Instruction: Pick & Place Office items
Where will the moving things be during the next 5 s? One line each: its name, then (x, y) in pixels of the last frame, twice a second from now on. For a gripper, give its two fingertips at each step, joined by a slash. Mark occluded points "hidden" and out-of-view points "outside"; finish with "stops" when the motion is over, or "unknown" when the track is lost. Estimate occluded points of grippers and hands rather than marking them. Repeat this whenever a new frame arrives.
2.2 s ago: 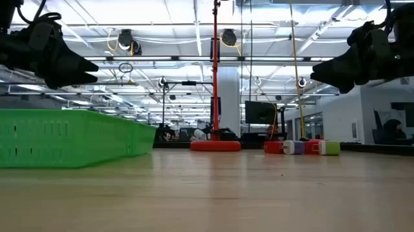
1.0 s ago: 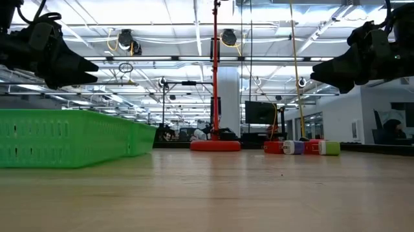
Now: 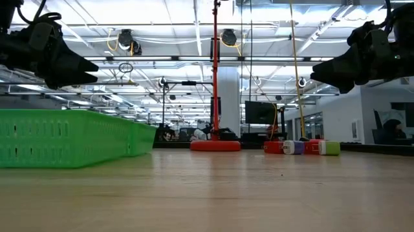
robot's right gripper: (316, 85)/(314, 91) (316, 85)/(314, 91) (316, 85)/(314, 91) (316, 85)/(314, 91) (316, 81)/(313, 87) (313, 58)/(310, 68) (300, 95)/(313, 104) (296, 130)/(315, 132) (303, 147)/(322, 146) (303, 149)/(319, 148) (299, 143)/(311, 142)

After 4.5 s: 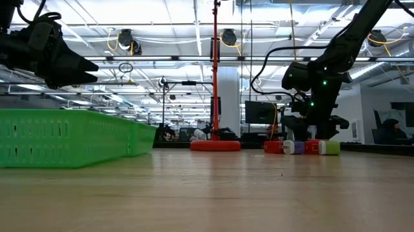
gray charger block: hidden hidden (285, 102) (259, 71) (251, 48) (244, 31) (236, 14) (240, 4) (242, 1) (242, 2) (241, 5)
robot's left gripper: (97, 79)/(98, 69) (97, 79)/(98, 69) (97, 79)/(98, 69) (99, 66)/(102, 50) (109, 72)/(108, 56) (129, 43)/(128, 30) (180, 17)/(182, 1) (227, 1)/outside outside outside outside
robot's right gripper: (303, 149)/(319, 148) (299, 143)/(311, 142) (279, 102)/(287, 106) (260, 68)/(260, 76) (252, 48)/(251, 57) (237, 29)/(234, 40) (237, 12)/(233, 25) outside/(234, 6) outside/(234, 6) outside/(234, 7) outside/(233, 12)

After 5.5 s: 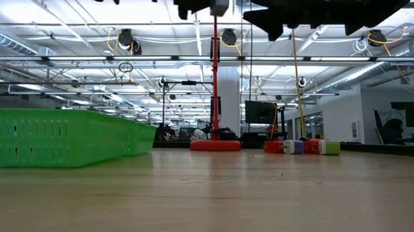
gray charger block: (220, 4) (172, 42) (135, 86) (122, 106) hidden hidden hidden hidden hidden hidden hidden
robot's left gripper: outside (173, 39)/(178, 30) (137, 94)/(144, 86) (126, 112)/(135, 106) (125, 113)/(136, 105) (129, 85)/(137, 75) (122, 51)/(127, 38) (125, 64)/(131, 55) (124, 62)/(132, 54) (127, 63)/(133, 53) (127, 65)/(133, 52)
robot's right gripper: (251, 3)/(244, 19) (271, 25)/(268, 35) (270, 44)/(273, 50) (270, 45)/(273, 51) (270, 45)/(273, 51) (277, 39)/(279, 46) (295, 59)/(299, 64) (308, 95)/(317, 92) (314, 123)/(323, 120) (326, 143)/(334, 139) (332, 157)/(342, 155)

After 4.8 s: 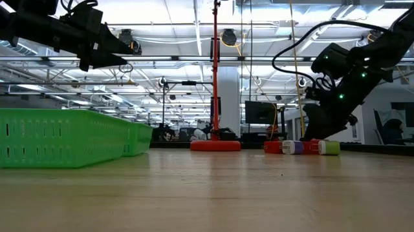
lime green and white charger: (329, 148) (336, 148) stops
robot's right gripper: (326, 153)/(336, 151) (322, 143)/(331, 142) (329, 139)/(338, 136) (328, 142)/(335, 139) (326, 140)/(334, 139) (319, 132)/(329, 131) (327, 146)/(338, 143) (324, 149)/(331, 147) (324, 148)/(327, 146) (312, 134)/(319, 132) (309, 136)/(317, 136)

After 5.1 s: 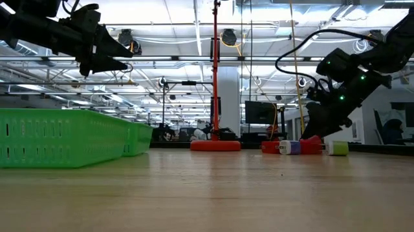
pink and white charger: (311, 144) (312, 145) (311, 146) (309, 147) (308, 147) (309, 147) (311, 147) (309, 145) (289, 105) (270, 58) (264, 34)
red charger block: (309, 148) (308, 148) (306, 148) (302, 148) (296, 149) (294, 149) (293, 149) (289, 149) (285, 149) stops
purple and white charger: (290, 148) (289, 148) (287, 148) (280, 148) (271, 148) (268, 148) (266, 148) (262, 148) (257, 148) stops
robot's left gripper: (128, 66)/(133, 56) (127, 67)/(133, 56) (127, 67)/(132, 57) (127, 67)/(132, 57) (127, 67)/(132, 57) (127, 67)/(132, 57) (127, 67)/(132, 57) (127, 67)/(132, 57) (127, 67)/(133, 56) (142, 56)/(144, 42) (169, 45)/(167, 36)
robot's right gripper: (307, 137)/(316, 139) (309, 133)/(315, 136) (312, 135)/(320, 140) (306, 117)/(312, 130) (306, 122)/(302, 122) (312, 139)/(309, 138) (318, 144)/(313, 143) (317, 142)/(313, 142) (293, 102)/(292, 102) (273, 53)/(271, 57) (268, 33)/(264, 38)

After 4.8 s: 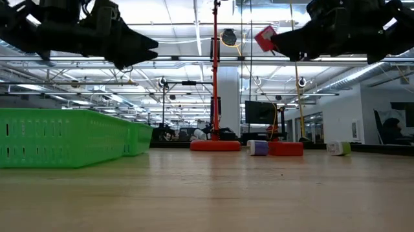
pink and white charger: (267, 39) (260, 28) (255, 19) (243, 21) (237, 23) (237, 24) (236, 26) (210, 18) (168, 28) (131, 68) (114, 97)
robot's left gripper: (160, 53)/(160, 43) (193, 36)/(194, 27) (231, 30)/(236, 21) (239, 22)/(245, 11) (240, 22)/(245, 11) (240, 23)/(245, 13) (241, 22)/(244, 16) (223, 8)/outside (169, 28)/(171, 21) (129, 65)/(132, 57) (119, 103)/(121, 98)
robot's right gripper: (271, 39)/(267, 44) (263, 29)/(260, 35) (261, 22)/(257, 28) (248, 25)/(244, 30) (242, 24)/(238, 30) (243, 25)/(239, 30) (242, 29)/(238, 35) (246, 46)/(243, 57) (262, 39)/(259, 48) (264, 45)/(262, 53) (264, 45)/(262, 54)

